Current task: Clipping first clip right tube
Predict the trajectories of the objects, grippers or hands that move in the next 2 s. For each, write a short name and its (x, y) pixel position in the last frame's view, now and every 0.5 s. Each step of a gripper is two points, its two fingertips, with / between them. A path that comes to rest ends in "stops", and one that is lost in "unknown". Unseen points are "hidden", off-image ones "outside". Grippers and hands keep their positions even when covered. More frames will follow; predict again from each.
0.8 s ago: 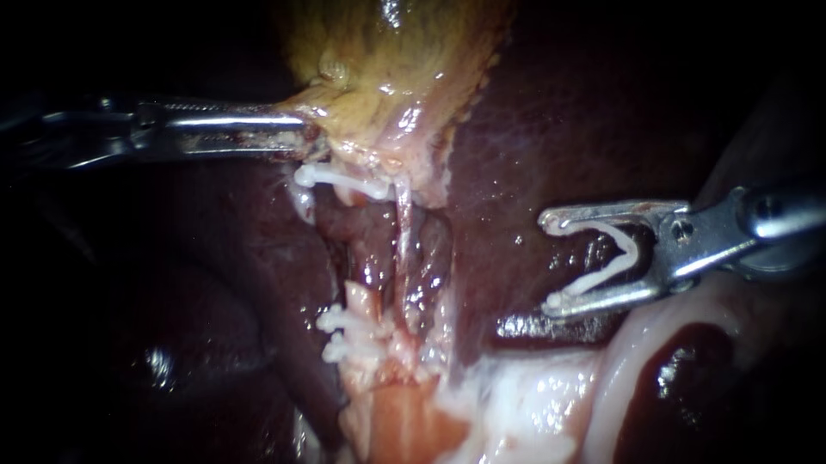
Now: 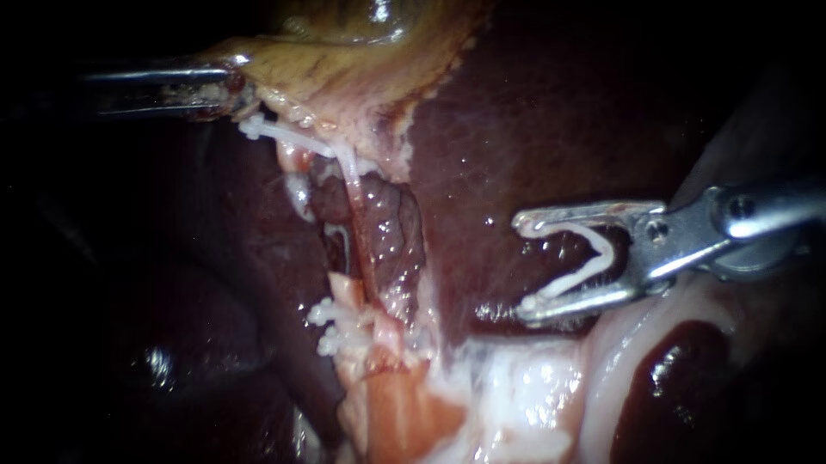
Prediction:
white V-shaped surgical clip: (570, 263) (453, 298) (385, 326) (386, 341) (387, 356)
thin pink artery tube: (361, 238) (363, 241) (364, 244) (368, 251) (372, 258)
right gripper: (515, 222)/(519, 313) (405, 264)/(404, 348) (323, 296)/(343, 376) (328, 327)/(342, 382) (333, 357)/(340, 388)

